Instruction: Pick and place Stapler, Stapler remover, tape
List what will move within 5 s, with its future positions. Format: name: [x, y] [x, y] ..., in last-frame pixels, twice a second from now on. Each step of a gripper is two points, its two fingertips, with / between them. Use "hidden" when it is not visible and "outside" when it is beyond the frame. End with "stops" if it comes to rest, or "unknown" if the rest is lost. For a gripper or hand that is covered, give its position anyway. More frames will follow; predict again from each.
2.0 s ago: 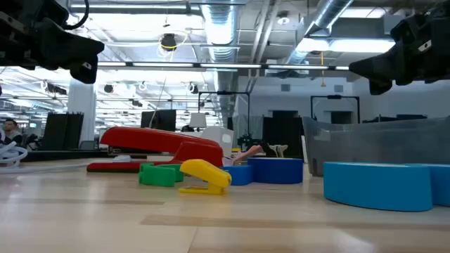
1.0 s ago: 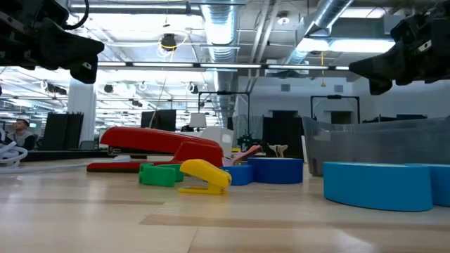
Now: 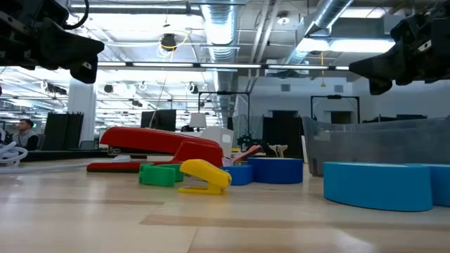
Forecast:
red stapler: [157, 150] [157, 150] [157, 150] [157, 150] [157, 150] [157, 150] [157, 150] [157, 150] [157, 150] [157, 150] [171, 112]
robot's left gripper: [102, 46]/[102, 46] [102, 46]/[102, 46] [102, 45]/[102, 45] [113, 49]/[113, 49] [141, 45]/[140, 45] [175, 80]/[175, 80] [173, 81]/[173, 81] [173, 102]/[170, 98] [165, 145]/[159, 140] [162, 151]/[159, 149] [173, 112]/[172, 108]

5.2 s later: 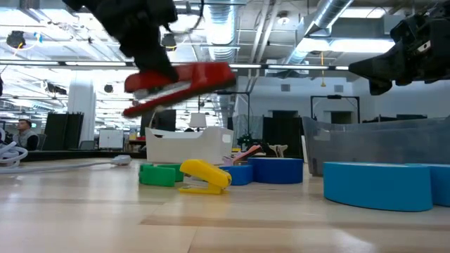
red stapler: [180, 86] [187, 83] [192, 113] [187, 132] [180, 140] [179, 145] stops
white plastic bin: [189, 147] [189, 147] [189, 147] [184, 147] [177, 147] stops
robot's left gripper: [180, 78]/[179, 74] [184, 78]/[185, 79] [191, 116]/[192, 118] [184, 128]/[186, 129] [181, 131]/[183, 132] [184, 128]/[186, 130] [190, 126]/[190, 126] [200, 63]/[200, 63] [191, 21]/[191, 20] [182, 40]/[182, 40] [181, 40]/[181, 40]

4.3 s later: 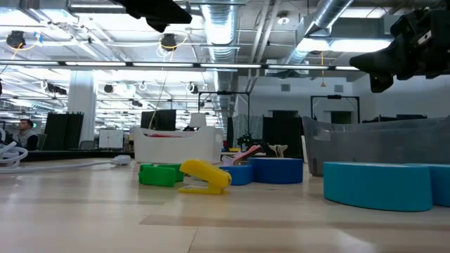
beige staple remover: [278, 153] [278, 153] [278, 153] [278, 153] [278, 153] [278, 153] [278, 153] [278, 153] [273, 155] [266, 154] [262, 153]
robot's left gripper: [191, 20]/[191, 20] [180, 40]/[180, 40] [182, 42]/[182, 42] [182, 44]/[182, 44] [182, 45]/[182, 45] [181, 46]/[181, 46] [179, 50]/[179, 50] [168, 72]/[168, 72] stops
robot's right gripper: [350, 62]/[350, 62] [349, 63]/[349, 63] [340, 67]/[340, 67] [302, 61]/[302, 61] [285, 104]/[285, 104] [281, 108]/[281, 108] [283, 147]/[278, 146] [282, 145]/[275, 142] [285, 149]/[280, 147] [281, 155]/[278, 154] [269, 138]/[267, 137]

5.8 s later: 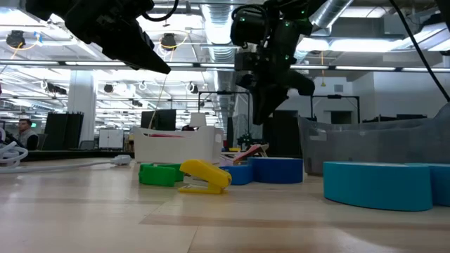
pink staple remover: [247, 155] [247, 155] [247, 155] [238, 158] [236, 159] [235, 160] [235, 160] [235, 160] [235, 160] [235, 160] [235, 152]
robot's right gripper: [255, 124]/[254, 124] [241, 118]/[241, 118] [243, 118]/[241, 118] [255, 152]/[252, 151] [248, 146]/[245, 147] [243, 150]/[240, 151] [242, 151]/[241, 151] [242, 152]/[241, 152] [241, 153]/[240, 153] [239, 152]/[238, 152] [236, 142]/[236, 142]

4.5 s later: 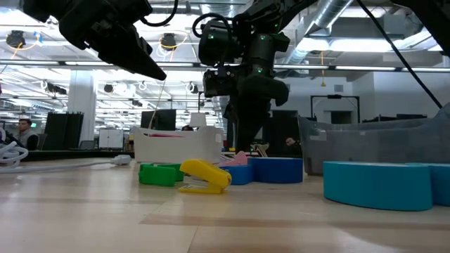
pink staple remover: [235, 160] [235, 152] [247, 117] [283, 101] hidden hidden hidden hidden hidden hidden hidden
robot's left gripper: [165, 78]/[165, 78] [165, 78]/[165, 78] [165, 78]/[165, 78] [158, 90]/[158, 90] [158, 88]/[158, 88] [158, 88]/[158, 88] [159, 88]/[159, 88] [159, 87]/[159, 87] [159, 87]/[159, 87] [160, 86]/[160, 86] [162, 84]/[162, 84]
robot's right gripper: [239, 152]/[238, 152] [236, 142]/[236, 142] [250, 108]/[250, 108] [284, 79]/[284, 79] [324, 119]/[324, 119] [342, 135]/[342, 135] [346, 144]/[346, 144] [342, 144]/[343, 143] [318, 115]/[319, 114] [277, 98]/[275, 97] [265, 91]/[265, 91]

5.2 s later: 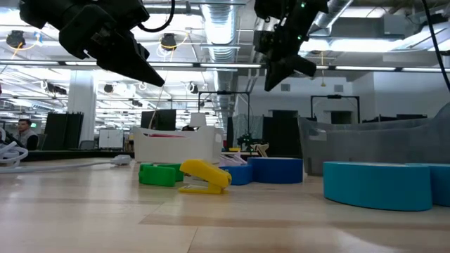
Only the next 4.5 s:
robot's right gripper: [266, 89]/[266, 89] [251, 75]/[251, 75] [254, 102]/[254, 102] [239, 103]/[238, 104] [263, 136]/[252, 137] [264, 153]/[255, 153] [246, 145]/[241, 144] [240, 147]/[245, 147] [234, 146]/[239, 146] [238, 161]/[242, 161]

